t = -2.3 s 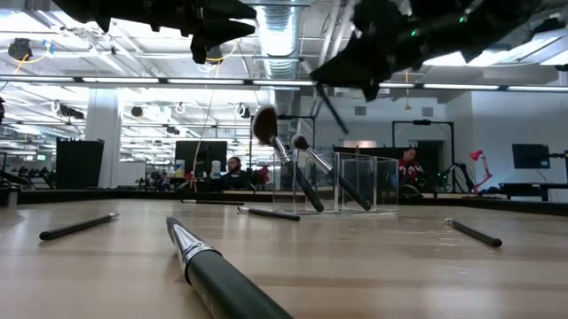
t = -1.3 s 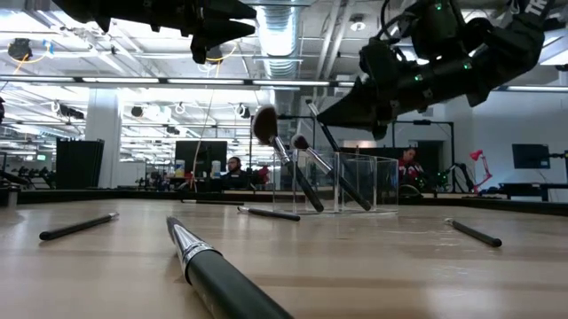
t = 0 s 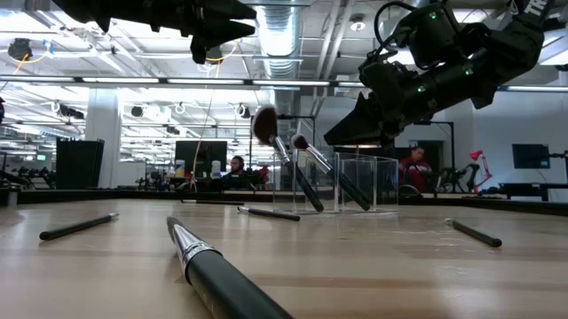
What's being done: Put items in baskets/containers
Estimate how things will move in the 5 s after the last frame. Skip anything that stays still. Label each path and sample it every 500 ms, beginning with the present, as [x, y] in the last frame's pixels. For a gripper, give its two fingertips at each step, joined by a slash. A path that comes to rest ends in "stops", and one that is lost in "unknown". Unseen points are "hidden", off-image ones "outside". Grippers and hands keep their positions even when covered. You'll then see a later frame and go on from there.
robot's left gripper: [254, 29]/[256, 16] [253, 35]/[255, 23] [246, 56]/[250, 47] [243, 62]/[248, 53] [241, 65]/[247, 56] [246, 64]/[250, 56] [253, 35]/[253, 25] [246, 10]/outside outside outside outside
robot's right gripper: [324, 139]/[325, 141] [338, 113]/[339, 116] [355, 94]/[357, 97] [373, 123]/[374, 126] [411, 147]/[413, 151] [482, 145]/[484, 147] outside outside outside outside outside

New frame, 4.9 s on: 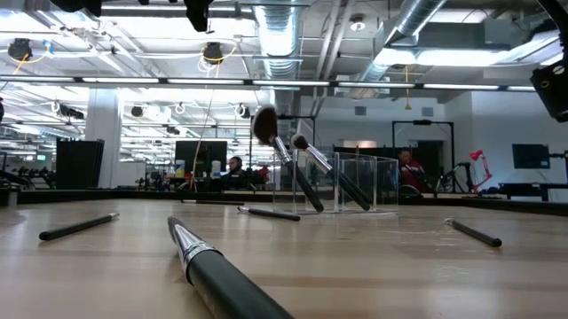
slim black makeup brush: hidden hidden hidden [446, 214] [451, 214] [451, 214] [451, 214] [451, 214] [453, 214] [456, 214] [465, 204]
robot's left gripper: outside outside outside outside outside outside outside outside [247, 3]/outside stops
robot's right gripper: outside outside [427, 38]/[427, 38] [415, 50]/[415, 50] [456, 146]/[462, 145] [469, 169]/[466, 168] [484, 198]/[475, 197] [460, 204]/[453, 203] [461, 205]/[453, 204] [477, 223]/[470, 221] [491, 210]/[490, 209]

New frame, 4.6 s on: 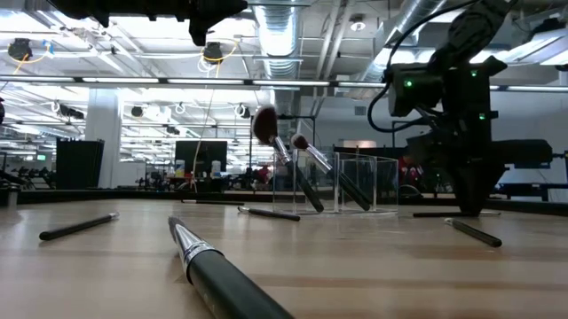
slim black makeup brush: [456, 214] [468, 201] [467, 154] [413, 61] [367, 28] [337, 20] [316, 20] [305, 20] [296, 26] [296, 25] [281, 5]
robot's left gripper: [247, 3]/outside [247, 3]/outside [246, 5]/outside outside [283, 21]/outside [300, 33]/outside [300, 36]/[298, 10] [300, 35]/[298, 12] [299, 30]/[299, 28] [299, 29]/[299, 28] outside
robot's right gripper: [476, 223]/[471, 222] [484, 200]/[483, 200] [474, 152]/[474, 152] [410, 51]/[409, 50] [373, 30]/[373, 29] [341, 22]/[341, 22] [317, 16]/[316, 16] [310, 20]/[310, 19] [309, 18]/[308, 16] outside outside

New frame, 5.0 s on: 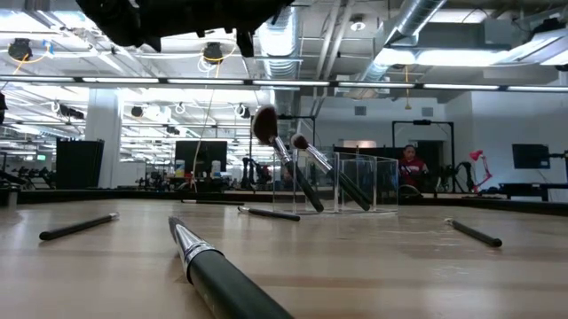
slim black makeup brush: [281, 5] [280, 4] [279, 4] [280, 4] [280, 4] hidden [356, 77] [367, 114] [372, 141] [362, 157] [360, 160]
robot's left gripper: outside outside outside outside outside outside outside outside outside outside [247, 13]/[247, 3]
robot's right gripper: outside outside outside outside outside outside [334, 46]/[334, 47] [343, 86]/[343, 86] [352, 109]/[352, 109] [353, 112]/[354, 114] [354, 115]/[355, 116]

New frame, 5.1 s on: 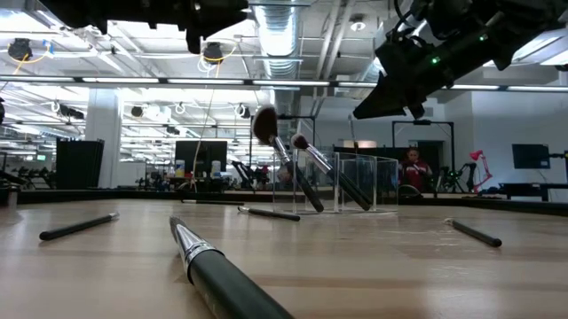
slim black makeup brush: [359, 160] [359, 173] stops
slim black makeup brush: [474, 233] [474, 233] [474, 233] [474, 233] [474, 233] [474, 233] [474, 233] [474, 233] [485, 233] [501, 229] [502, 220]
robot's left gripper: [246, 15]/[247, 6] [245, 26]/[247, 17] [240, 49]/[243, 41] [238, 59]/[242, 52] [238, 57]/[242, 51] [238, 37]/[242, 30] [228, 25]/[232, 19] [217, 6]/outside [217, 11]/[217, 2] stops
robot's right gripper: [353, 115]/[355, 116] [353, 114]/[354, 115] [350, 107]/[351, 107] [351, 104]/[352, 105] [367, 96]/[368, 97] [418, 125]/[419, 126] [444, 187]/[455, 189] [444, 217]/[460, 217] [454, 238]/[465, 235] [461, 238]/[462, 237] [454, 218]/[455, 218]

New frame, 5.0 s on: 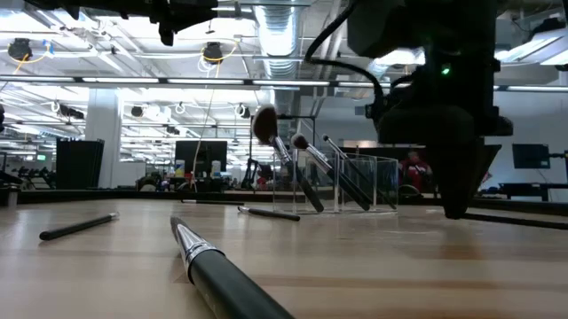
slim black makeup brush: [502, 220] [449, 132] [401, 95] [370, 103] [365, 128] [373, 145] [374, 152] [364, 173] stops
robot's left gripper: [217, 14]/[217, 5] [217, 15]/[217, 6] [217, 16]/[217, 7] [216, 16]/[217, 8] [216, 17]/[217, 9] [216, 16]/[217, 8] [216, 16]/[217, 8] [216, 17]/[217, 9] [215, 30]/[218, 23] [230, 50]/[234, 45] [229, 80]/[234, 75]
robot's right gripper: [454, 218]/[455, 218] [417, 131]/[417, 131] [378, 68]/[378, 68] [349, 77]/[349, 77] [352, 103]/[353, 103] [360, 123]/[360, 123] [362, 129]/[363, 130] [360, 128]/[363, 131] [353, 109]/[356, 111] [341, 89]/[344, 91] [347, 88]/[350, 89]

